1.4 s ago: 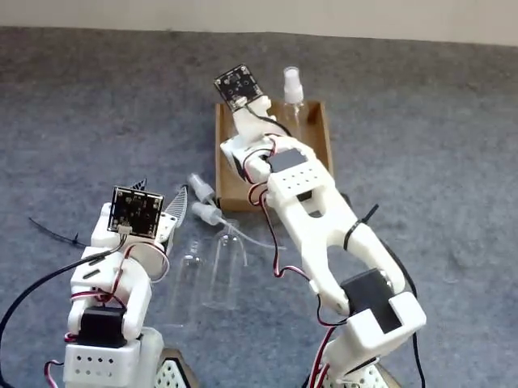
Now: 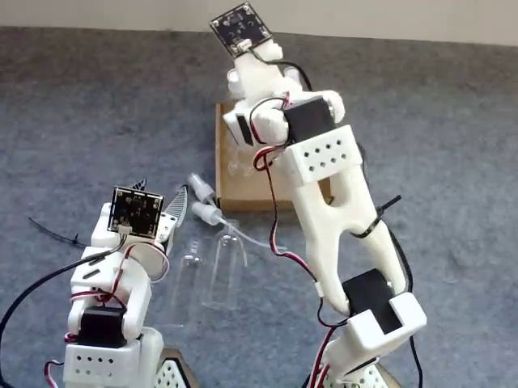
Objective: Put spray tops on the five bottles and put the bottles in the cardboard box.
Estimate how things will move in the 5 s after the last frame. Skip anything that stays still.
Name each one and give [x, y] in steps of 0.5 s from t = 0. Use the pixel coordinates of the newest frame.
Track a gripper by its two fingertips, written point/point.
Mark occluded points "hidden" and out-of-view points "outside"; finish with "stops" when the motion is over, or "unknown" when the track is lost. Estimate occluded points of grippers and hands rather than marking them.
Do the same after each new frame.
clear plastic bottle: [224, 268] [223, 268] [221, 268] [222, 269] [224, 271] [252, 273] [281, 266] [317, 258] [358, 250] [398, 242] [406, 240]
white spray top with tube: [214, 206] hidden hidden hidden hidden [210, 205] [211, 206] [211, 206] [211, 206] [211, 206] [207, 217]
white spray top with tube: [226, 224] hidden hidden hidden hidden [206, 238] [207, 238] [207, 238] [207, 238] [207, 238] [202, 245]
left gripper: [146, 179]/[185, 185] [138, 180]/[178, 185] [129, 181]/[170, 184] [126, 182]/[168, 184] [126, 182]/[168, 184] [126, 182]/[168, 184] [126, 182]/[167, 184] [133, 186]/[171, 183] [144, 193]/[179, 183] [156, 201]/[186, 183] [174, 204]/[193, 191]
right gripper: [232, 109]/[265, 94] [221, 179]/[253, 161] [211, 249]/[241, 228] [205, 279]/[234, 257] [202, 283]/[232, 260] [235, 274]/[257, 258] [266, 266]/[287, 252] [302, 260]/[323, 246] [343, 256]/[365, 241] [384, 251]/[406, 235] [393, 251]/[414, 234]

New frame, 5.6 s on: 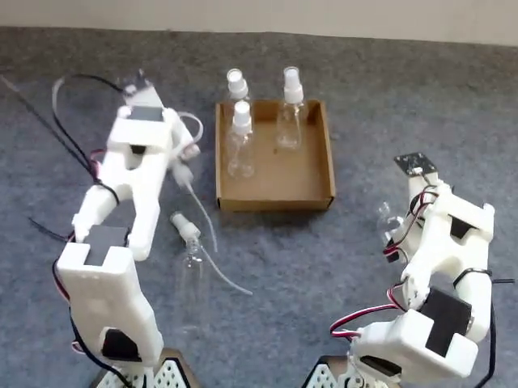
clear plastic bottle: [406, 240] [418, 242] [422, 242] [424, 242] [425, 242] [425, 241] [423, 238] [418, 233] [419, 233] [411, 212] [347, 187]
white spray top with tube: [191, 191] hidden hidden [151, 226] [151, 229] [147, 222] [137, 208] [140, 213] [138, 212] [135, 195] [129, 151]
left gripper: [170, 171]/[185, 162] [86, 139]/[104, 137] [131, 192]/[146, 203] [155, 205]/[171, 215] [156, 207]/[172, 217] [152, 202]/[167, 212] [141, 183]/[157, 192] [141, 192]/[158, 199] [138, 189]/[155, 196] [133, 168]/[152, 173] [121, 119]/[147, 122]
right gripper: [393, 251]/[414, 234] [404, 251]/[427, 237] [408, 251]/[432, 238] [409, 251]/[433, 238] [409, 251]/[433, 238] [408, 250]/[433, 238] [405, 248]/[431, 234] [396, 241]/[427, 226] [397, 242]/[428, 227] [393, 215]/[420, 205] [327, 178]/[355, 172]

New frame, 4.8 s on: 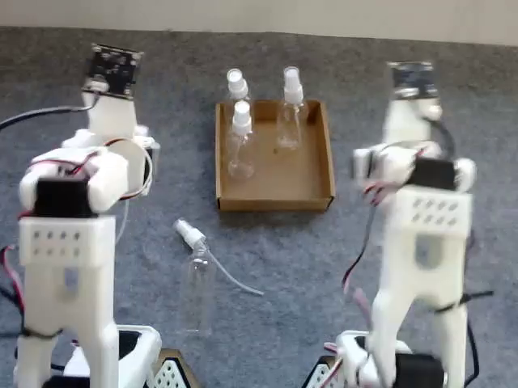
clear plastic bottle: [393, 182] [279, 194] [272, 210] [278, 214] [279, 215] [280, 216] [281, 217] [287, 217] [293, 215] stops
white spray top with tube: [130, 170] [128, 123] [224, 87] [286, 91] [284, 98] [282, 105] [280, 112] [284, 137] [291, 174] [288, 183] [283, 185]
left gripper: [124, 136]/[146, 138] [116, 93]/[149, 97] [215, 48]/[252, 59] [278, 57]/[314, 66] [275, 65]/[311, 74] [272, 74]/[308, 82] [270, 82]/[304, 90] [271, 114]/[301, 121] [281, 158]/[308, 164] [272, 156]/[297, 165] [257, 143]/[281, 156]
right gripper: [376, 174]/[402, 171] [255, 184]/[284, 173] [247, 200]/[280, 185] [252, 203]/[285, 185] [252, 203]/[285, 185] [252, 204]/[285, 185] [253, 205]/[285, 184] [258, 206]/[289, 183] [266, 205]/[299, 184] [267, 203]/[299, 183] [266, 200]/[298, 181]

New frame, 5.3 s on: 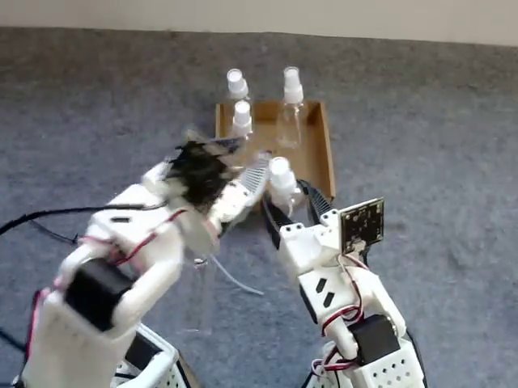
clear plastic bottle: [292, 213] [300, 190] [244, 154] [254, 153] [264, 152] [263, 149] [252, 148] [268, 151] [296, 150] stops
white spray top with tube: [283, 183] [295, 155] [233, 118] [246, 117] [259, 116] [261, 115] [250, 119] [266, 123] [296, 123] stops
left gripper: [242, 139]/[269, 154] [174, 163]/[207, 171] [178, 186]/[224, 195] [184, 188]/[228, 197] [191, 191]/[232, 199] [167, 183]/[207, 189] [126, 168]/[168, 170] stops
right gripper: [265, 197]/[299, 179] [275, 171]/[311, 163] [218, 145]/[255, 133] [229, 140]/[265, 130] [241, 135]/[275, 127] [241, 132]/[275, 125] [231, 134]/[263, 126] [249, 135]/[281, 129] [281, 136]/[310, 132] stops

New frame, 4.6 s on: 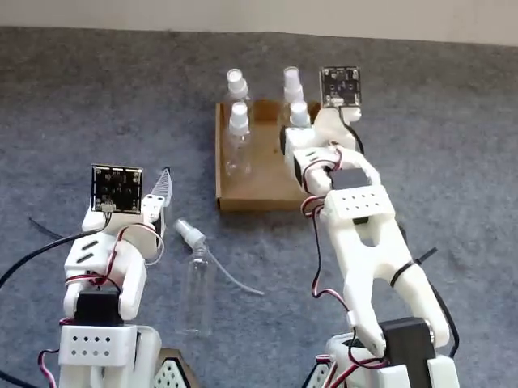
clear plastic bottle: [198, 291] [198, 291] [198, 291] [198, 291] [198, 291] [198, 291] [198, 291] [198, 291] [197, 291] [209, 293] [263, 289]
white spray top with tube: [207, 251] [207, 251] [207, 251] [207, 251] [207, 251] [207, 251] [207, 251] [207, 251] hidden hidden [220, 229]
left gripper: [126, 167]/[168, 168] [126, 167]/[168, 168] [126, 167]/[168, 168] [126, 167]/[168, 168] [126, 167]/[168, 168] [126, 167]/[168, 168] [91, 165]/[132, 161] [43, 157]/[84, 149] [32, 154]/[72, 145] [27, 154]/[67, 145] [41, 162]/[81, 154]
right gripper: [283, 134]/[311, 131] [282, 135]/[310, 132] [282, 135]/[310, 133] [281, 136]/[311, 133] [280, 139]/[317, 136] [280, 143]/[320, 139] [243, 188]/[280, 175] [192, 264]/[221, 241] [183, 290]/[209, 270] [193, 293]/[216, 278] [245, 276]/[267, 265]

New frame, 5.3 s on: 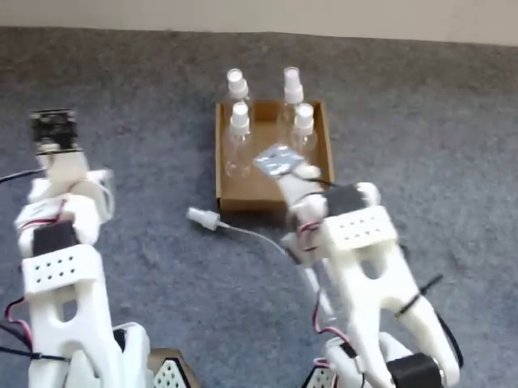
clear plastic bottle: [316, 280] [374, 266] [398, 259] [399, 259] [400, 259] stops
white spray top with tube: [225, 226] [225, 226] [226, 226] [229, 227] [235, 233] [237, 256] [238, 274] [238, 274] [235, 277] [204, 263] [166, 243]
left gripper: [65, 176]/[106, 171] [114, 196]/[153, 193] [152, 215]/[184, 202] [178, 224]/[208, 209] [184, 229]/[213, 219] [175, 233]/[202, 237] [174, 239]/[197, 257] [207, 257]/[218, 285] [211, 277]/[216, 299] [188, 262]/[195, 276] [159, 240]/[171, 245]
right gripper: [296, 261]/[318, 251] [353, 250]/[375, 238] [376, 242]/[398, 231] [377, 242]/[399, 231] [378, 242]/[400, 231] stops

